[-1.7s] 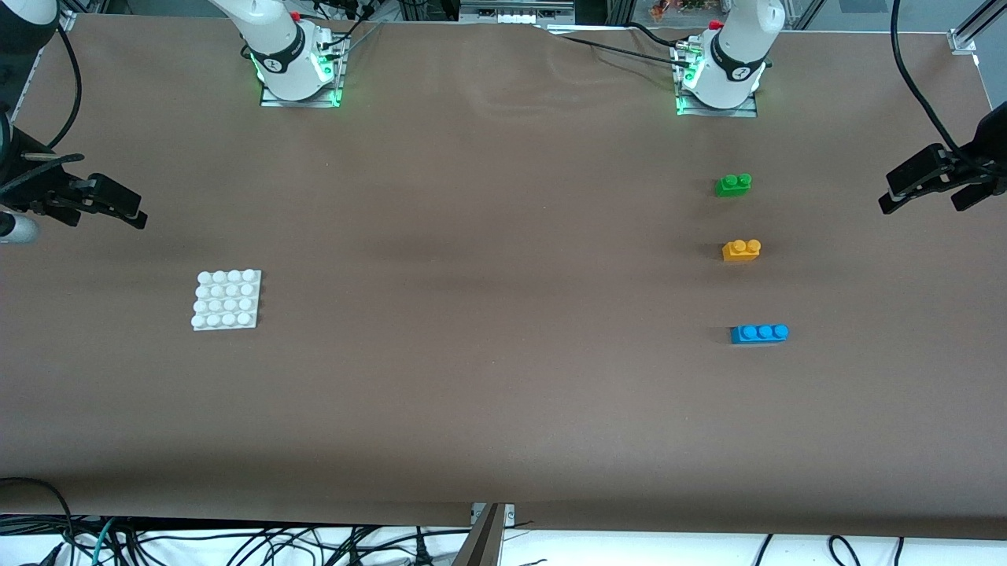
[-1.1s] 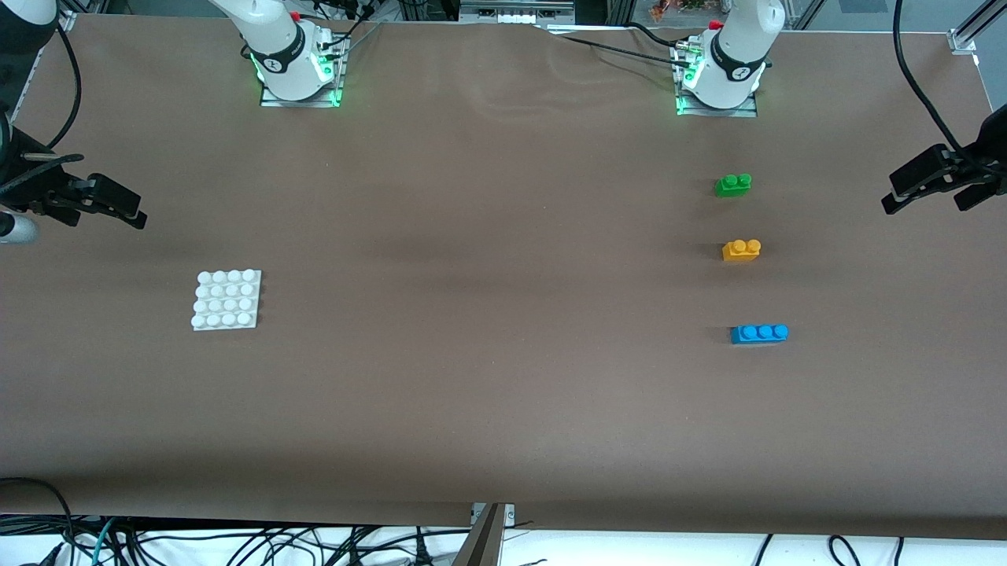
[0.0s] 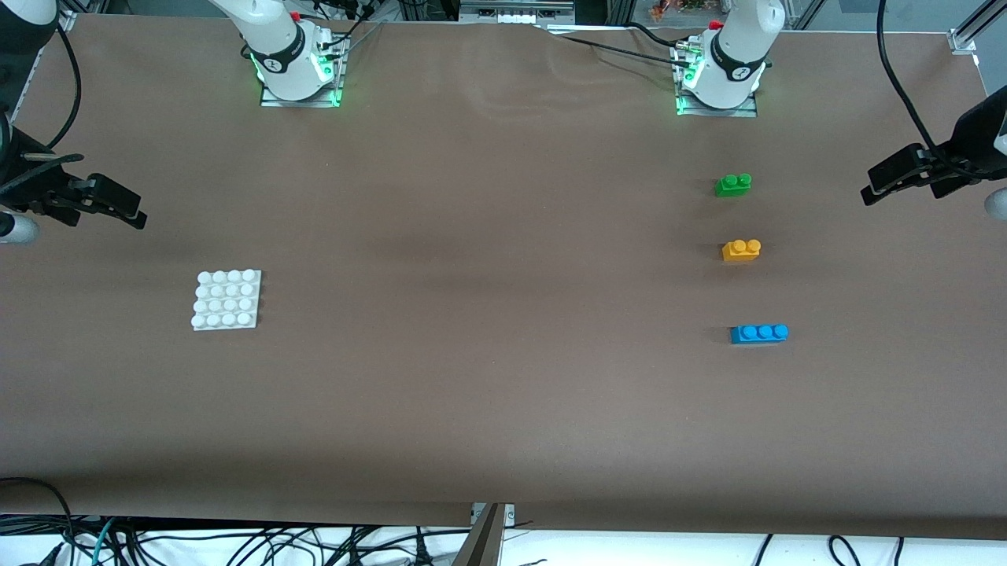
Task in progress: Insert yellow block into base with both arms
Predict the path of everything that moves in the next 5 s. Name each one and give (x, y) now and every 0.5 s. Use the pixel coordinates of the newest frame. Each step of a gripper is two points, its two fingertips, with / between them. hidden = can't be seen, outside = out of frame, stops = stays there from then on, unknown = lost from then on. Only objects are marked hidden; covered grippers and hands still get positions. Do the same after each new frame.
robot's left gripper: (865, 198)/(929, 191) (869, 198)/(935, 190) (869, 197)/(935, 189) (866, 198)/(932, 189) (863, 198)/(928, 190) (861, 198)/(927, 190) (854, 199)/(918, 191) (817, 218)/(876, 211) (785, 235)/(838, 230) (772, 243)/(823, 239) (762, 251)/(811, 249)
robot's right gripper: (79, 220)/(140, 223) (79, 220)/(140, 223) (79, 220)/(140, 223) (78, 220)/(139, 223) (78, 220)/(139, 223) (78, 220)/(139, 223) (70, 227)/(133, 231) (93, 251)/(150, 257) (124, 273)/(174, 279) (162, 281)/(207, 284) (180, 293)/(222, 296)

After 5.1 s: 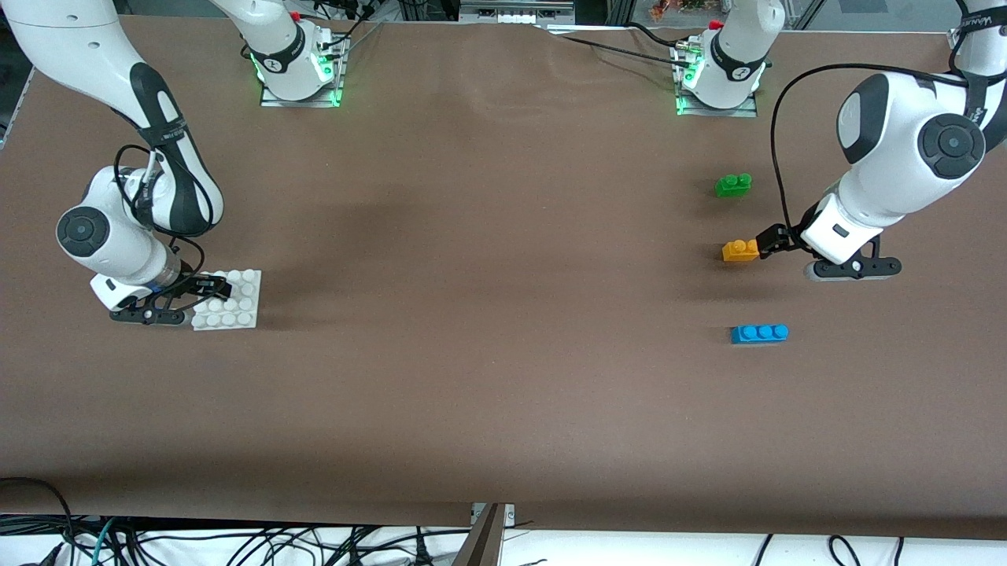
white studded base plate: (227, 299) (227, 299) (227, 299) (227, 299) (227, 299) (227, 299) (227, 299) (227, 299) (251, 298) (287, 298) (331, 299)
yellow block: (741, 250) (741, 250) (741, 250) (741, 250) (741, 250) (741, 250) (741, 250) (747, 250) (765, 247) (780, 244) (788, 241)
robot's left gripper: (763, 255)/(811, 253) (755, 255)/(800, 254) (739, 257)/(781, 257) (729, 257)/(769, 258) (724, 251)/(764, 253) (724, 249)/(761, 251) (728, 250)/(757, 252) (733, 250)/(762, 252) (753, 245)/(785, 246) (768, 245)/(802, 246) (778, 243)/(814, 243)
robot's right gripper: (181, 294)/(223, 297) (184, 296)/(226, 299) (189, 297)/(231, 300) (194, 297)/(235, 299) (197, 297)/(238, 298) (197, 298)/(238, 297) (197, 297)/(238, 296) (198, 298)/(239, 297) (224, 297)/(264, 297) (267, 297)/(307, 297) (305, 299)/(344, 300)

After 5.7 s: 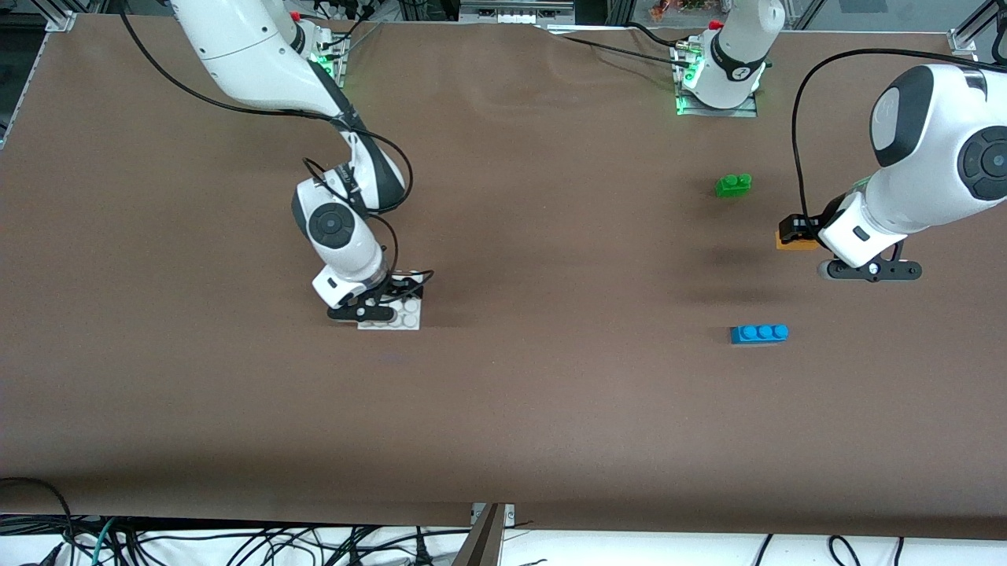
white studded base plate: (390, 300) (419, 298) (447, 297) (469, 294) (481, 291) stops
yellow block: (798, 237) (799, 237) (800, 236) (801, 236) (801, 236) (793, 239) (771, 245) (671, 256) hidden hidden hidden
robot's left gripper: (785, 238)/(822, 239) (786, 238)/(823, 238) (787, 237)/(824, 237) (787, 237)/(824, 238) (787, 237)/(824, 238) (784, 237)/(821, 238) (760, 245)/(796, 246) (658, 257)/(695, 255) (565, 264)/(600, 261) (523, 262)/(557, 258) (487, 268)/(519, 264)
robot's right gripper: (365, 299)/(405, 300) (397, 300)/(437, 302) (427, 294)/(467, 297) (445, 291)/(485, 293) (456, 288)/(495, 290) (458, 290)/(499, 292) (421, 305)/(468, 306) (338, 333)/(389, 329) (251, 336)/(304, 337) (161, 307)/(217, 313) (133, 259)/(190, 264)

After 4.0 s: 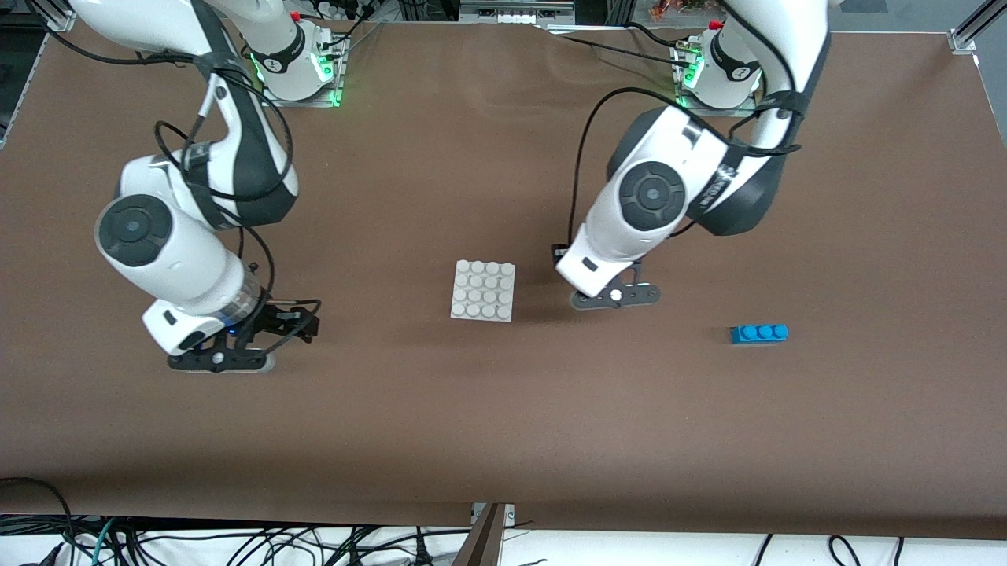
robot's left gripper: (567, 264)/(602, 261) (524, 262)/(558, 259) (487, 267)/(519, 264) (477, 280)/(508, 276) (474, 283)/(505, 280) (474, 289)/(504, 286) (470, 286)/(501, 283) (466, 281)/(496, 279) stops
robot's right gripper: (253, 336)/(306, 337) (163, 308)/(219, 314) (133, 260)/(191, 265) (110, 243)/(170, 241) (82, 249)/(144, 250) (70, 238)/(133, 239) (62, 225)/(125, 228) stops

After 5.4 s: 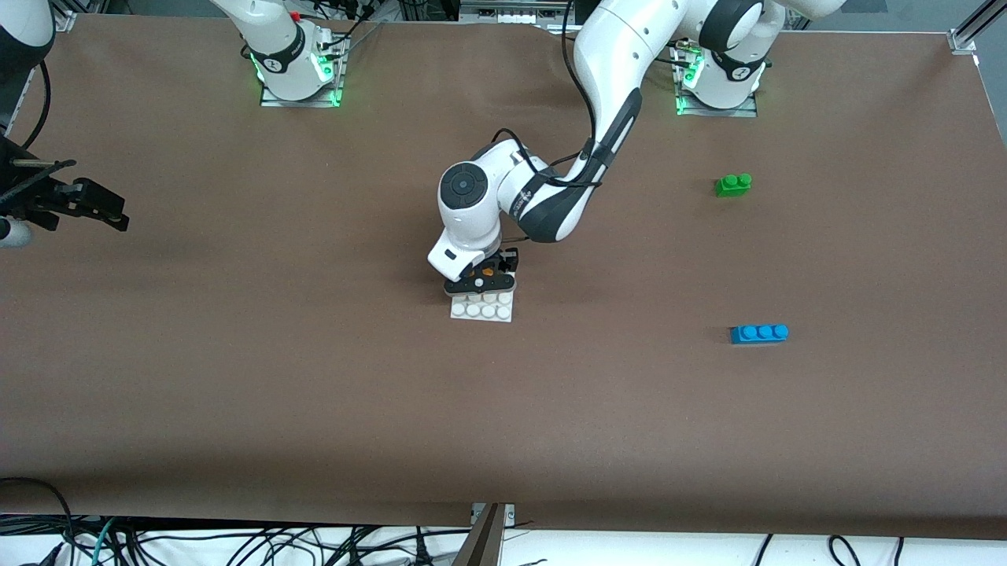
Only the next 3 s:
robot's left gripper: (469, 276)/(498, 274) (467, 278)/(503, 275) (473, 282)/(515, 276) (508, 293)/(558, 280) (686, 320)/(745, 307) (851, 280)/(912, 271) (904, 186)/(971, 178)

